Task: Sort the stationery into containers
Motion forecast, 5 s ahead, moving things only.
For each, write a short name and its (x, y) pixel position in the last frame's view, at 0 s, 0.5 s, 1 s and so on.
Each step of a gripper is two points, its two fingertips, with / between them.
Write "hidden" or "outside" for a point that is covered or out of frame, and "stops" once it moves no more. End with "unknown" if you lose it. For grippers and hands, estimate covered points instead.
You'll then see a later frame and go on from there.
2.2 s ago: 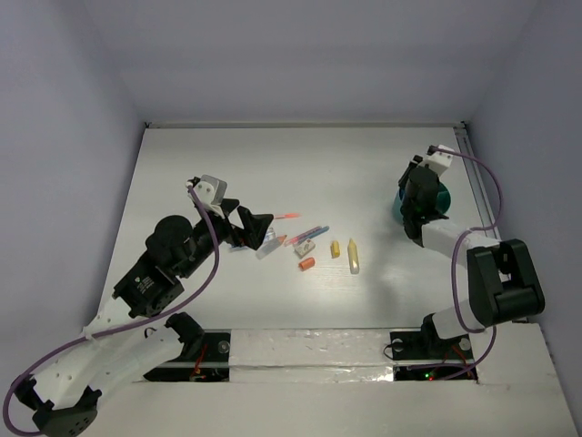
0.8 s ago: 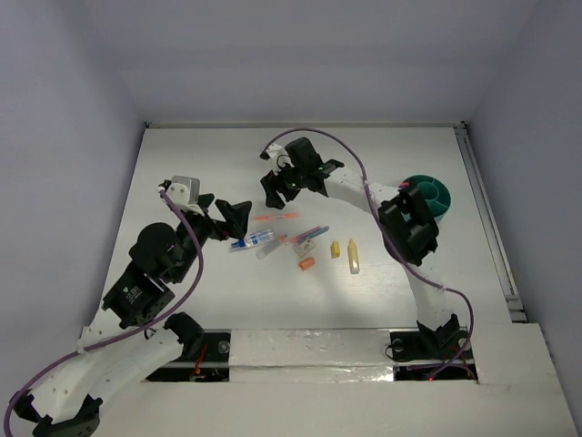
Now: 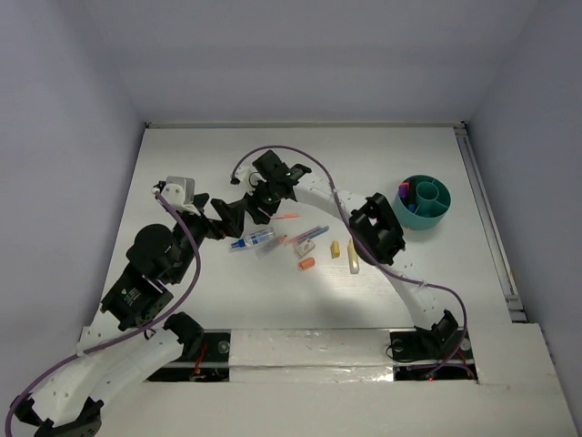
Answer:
orange pen: (276, 217) (277, 211) (321, 190) hidden hidden hidden hidden (443, 209) (443, 209) (443, 209) hidden
right gripper: (255, 221)/(267, 222) (261, 206)/(267, 208) (311, 186)/(318, 187) (388, 186)/(395, 188) (428, 194)/(434, 196) (426, 194)/(432, 197) (423, 185)/(441, 195) (366, 162)/(374, 176) (335, 201)/(345, 209) (316, 228)/(327, 231) (313, 230)/(323, 232)

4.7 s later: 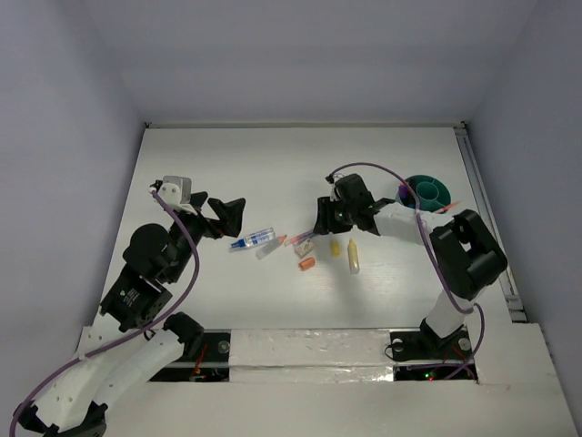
blue pen: (312, 235) (310, 232) (309, 227) (312, 223) (312, 221) (311, 221) (317, 219) (324, 213) (398, 178) hidden hidden
right gripper: (315, 231)/(326, 234) (312, 229)/(321, 230) (309, 224)/(317, 223) (308, 217)/(316, 216) (307, 211)/(316, 210) (307, 210)/(316, 209) (312, 209)/(319, 208) (319, 205)/(326, 204) (400, 177)/(407, 181) (438, 196)/(444, 199) (427, 195)/(434, 199)

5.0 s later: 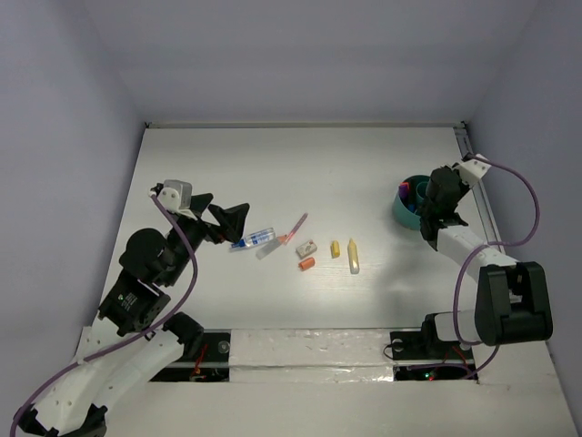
pink and purple pen: (296, 229) (296, 229) (296, 229) (295, 228) (295, 225) (299, 221) (303, 222) (304, 211) (363, 178) hidden hidden
left gripper: (249, 204)/(238, 243) (250, 205)/(239, 244) (250, 204)/(239, 243) (250, 204)/(239, 242) (250, 204)/(239, 242) (250, 204)/(239, 242) (250, 204)/(239, 242) (250, 204)/(239, 242) (247, 201)/(238, 238) (247, 197)/(240, 232) (251, 198)/(243, 232)
right gripper: (428, 196)/(435, 199) (408, 185)/(421, 192) (345, 198)/(357, 205) (302, 216)/(312, 219) (294, 220)/(304, 222) (294, 216)/(304, 216) (297, 214)/(304, 213) (300, 206)/(307, 206) (364, 180)/(371, 183) (411, 191)/(417, 194) (416, 196)/(422, 199)

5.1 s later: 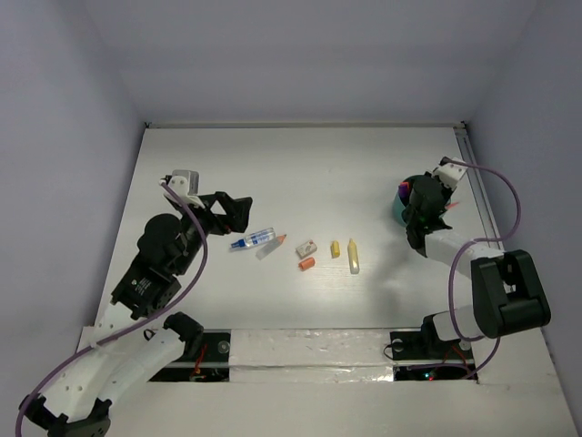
clear glue bottle with blue cap: (253, 239) (253, 239) (253, 239) (253, 239) (253, 239) (252, 234) (250, 228) (249, 225) (249, 226) (249, 227) (252, 211)
left gripper: (252, 198)/(244, 232) (258, 204)/(250, 232) (266, 212)/(258, 234) (266, 228)/(257, 244) (268, 233)/(258, 245) (266, 230)/(257, 241) (261, 225)/(254, 234) (255, 218)/(248, 230) (229, 208)/(225, 229) (203, 201)/(206, 229) (192, 203)/(198, 234)
right gripper: (415, 197)/(421, 199) (406, 193)/(413, 201) (392, 191)/(395, 204) (364, 208)/(373, 224) (350, 219)/(362, 235) (343, 225)/(357, 239) (336, 229)/(351, 241) (294, 226)/(311, 231) (263, 223)/(282, 229) (230, 228)/(253, 240) (239, 213)/(249, 223)

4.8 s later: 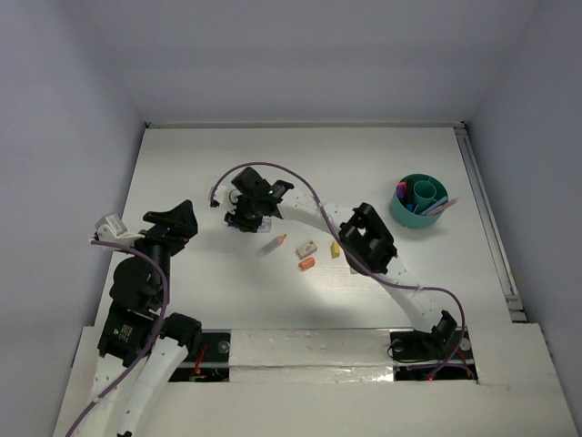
clear glue bottle with blue cap: (249, 224) (257, 192) (334, 175) (410, 157) (433, 167) hidden hidden (427, 190) hidden (426, 190) (426, 190)
left gripper: (190, 201)/(196, 232) (194, 205)/(200, 237) (201, 208)/(203, 243) (207, 212)/(207, 250) (210, 214)/(208, 253) (210, 214)/(208, 253) (211, 214)/(208, 253) (214, 214)/(211, 253) (219, 215)/(215, 254) stops
right gripper: (232, 222)/(242, 230) (250, 199)/(260, 212) (323, 184)/(333, 195) (395, 169)/(405, 177) (420, 177)/(431, 183) (408, 184)/(419, 193) (394, 182)/(401, 195) (370, 200)/(377, 214) (387, 214)/(395, 223) (404, 224)/(413, 229) (405, 222)/(414, 227)

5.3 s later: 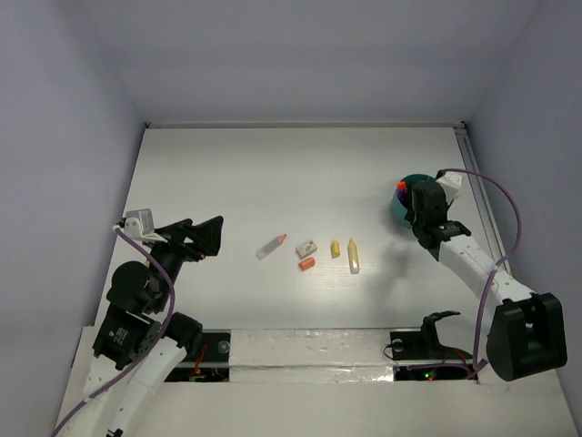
orange pen: (442, 207) hidden hidden hidden (438, 183) (437, 182) (436, 181) (433, 180) stops
right gripper: (406, 218)/(414, 223) (408, 217)/(416, 222) (416, 214)/(424, 218) (403, 202)/(412, 207) (385, 190)/(397, 194) (387, 198)/(398, 202) (388, 204)/(398, 207) (386, 203)/(399, 207) (377, 207)/(392, 211) (329, 235)/(342, 239) (301, 252)/(312, 256)

